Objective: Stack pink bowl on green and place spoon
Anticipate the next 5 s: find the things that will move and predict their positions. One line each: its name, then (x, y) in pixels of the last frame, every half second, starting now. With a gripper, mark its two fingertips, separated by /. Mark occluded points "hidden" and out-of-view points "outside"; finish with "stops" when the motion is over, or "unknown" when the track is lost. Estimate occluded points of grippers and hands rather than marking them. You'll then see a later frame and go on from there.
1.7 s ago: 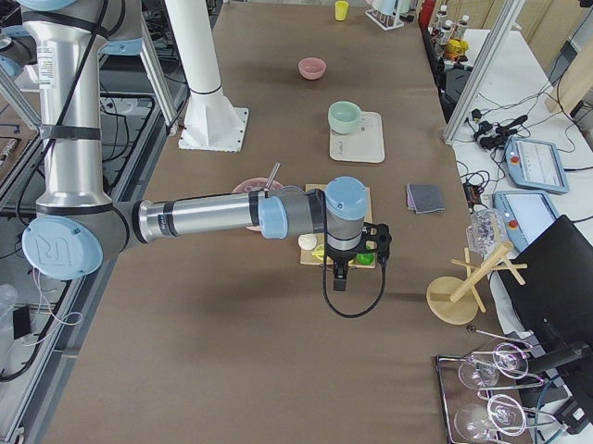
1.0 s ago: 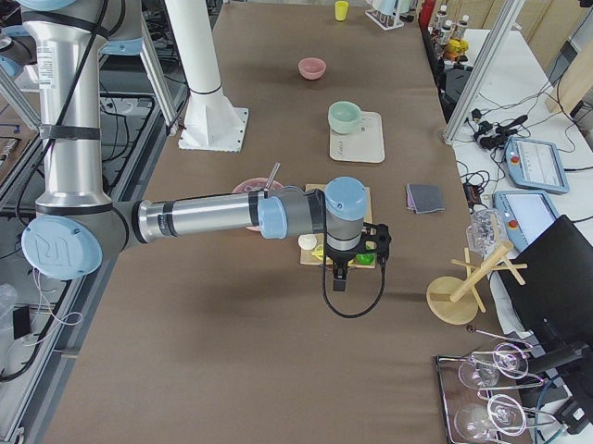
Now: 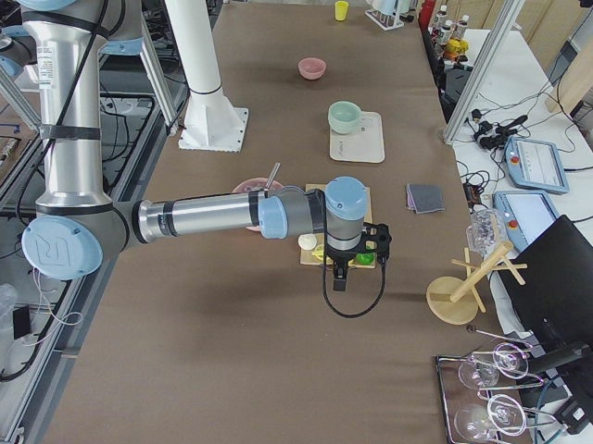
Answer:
robot's left gripper: outside outside outside outside outside outside/(334, 1) (321, 29)/(323, 34) (312, 47)/(313, 54) (308, 55)/(308, 61) (308, 59)/(308, 63) (308, 61)/(308, 63)
robot's right gripper: (340, 254)/(339, 285) (341, 254)/(340, 285) (339, 253)/(338, 284) (338, 253)/(337, 284) (338, 252)/(336, 283) (339, 248)/(337, 279) (340, 246)/(339, 277) (339, 244)/(338, 274) (339, 242)/(338, 272) stops

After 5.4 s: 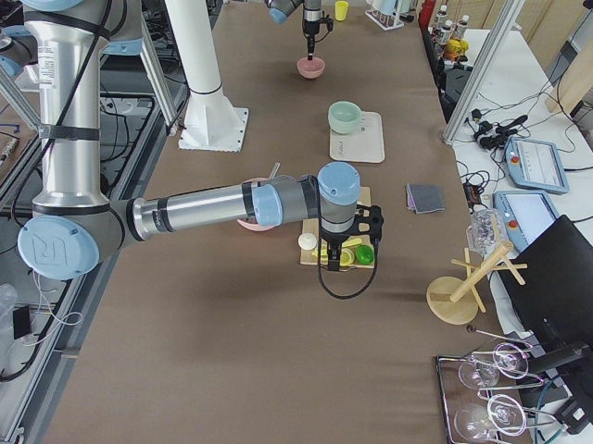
small pink bowl: (310, 68) (325, 57) (341, 47) (352, 39) (353, 39) (354, 40) (354, 40) (354, 40) (352, 56) (350, 75) (346, 87)
white spoon: hidden hidden hidden (340, 204) (340, 204) (340, 204) (340, 204) (341, 204) (353, 194) (368, 181) (371, 175)
robot's left gripper: (308, 60)/(308, 60) (323, 40)/(323, 40) (340, 34)/(340, 34) (345, 33)/(346, 33) (346, 34)/(347, 34) (347, 34)/(347, 34) (347, 34)/(347, 34) (347, 34)/(347, 34) (352, 39)/(352, 39) (345, 67)/(345, 68) (339, 88)/(339, 88)
robot's right gripper: (334, 234)/(334, 265) (345, 218)/(347, 247) (361, 191)/(367, 214) (357, 184)/(364, 203) (349, 192)/(355, 211) (346, 200)/(351, 215) (347, 201)/(350, 212) (348, 204)/(349, 207) (361, 195)/(362, 198) (377, 180)/(378, 184) (383, 170)/(383, 174)

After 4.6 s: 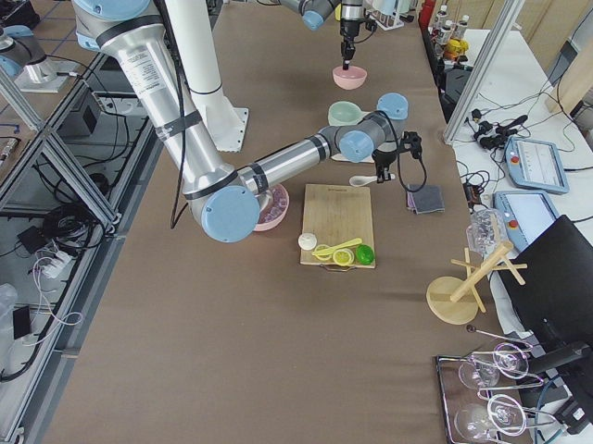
small pink bowl: (349, 78) (346, 89) (343, 99) (343, 103) (344, 105) stops
white spoon: (370, 179) (371, 174) (373, 169) (373, 168) (373, 168) (372, 167) (372, 159) (372, 152) (367, 135) (359, 110) (355, 104)
robot's left gripper: (344, 70)/(344, 71) (338, 90)/(338, 90) (337, 95)/(337, 95) (339, 98)/(339, 98) (340, 100)/(340, 100) (341, 100)/(342, 100) (343, 100)/(344, 101) (347, 89)/(351, 93) (364, 44)/(370, 46) (368, 16)/(372, 19) (366, 12)/(367, 17)
robot's right gripper: (379, 178)/(379, 182) (383, 170)/(383, 174) (382, 167)/(383, 171) (382, 167)/(383, 171) (382, 166)/(383, 170) (382, 167)/(382, 170) (381, 167)/(382, 170) (381, 162)/(381, 166) (370, 121)/(370, 125) (363, 99)/(363, 103) (360, 102)/(360, 106)

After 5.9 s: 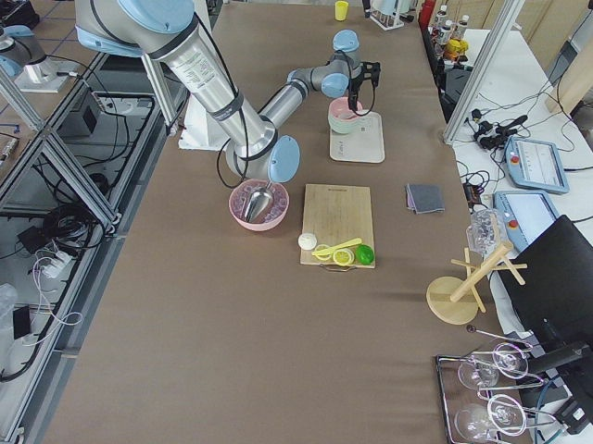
robot's left gripper: (363, 12)/(365, 18) (358, 8)/(359, 15) (351, 5)/(352, 13) (338, 2)/(338, 11) outside/(332, 8) outside stops
robot's right gripper: (357, 93)/(355, 110) (366, 117)/(367, 134) (368, 189)/(375, 212) (348, 254)/(353, 285) (327, 280)/(329, 311) (324, 285)/(325, 317) (327, 282)/(328, 314) (328, 279)/(330, 311) stops

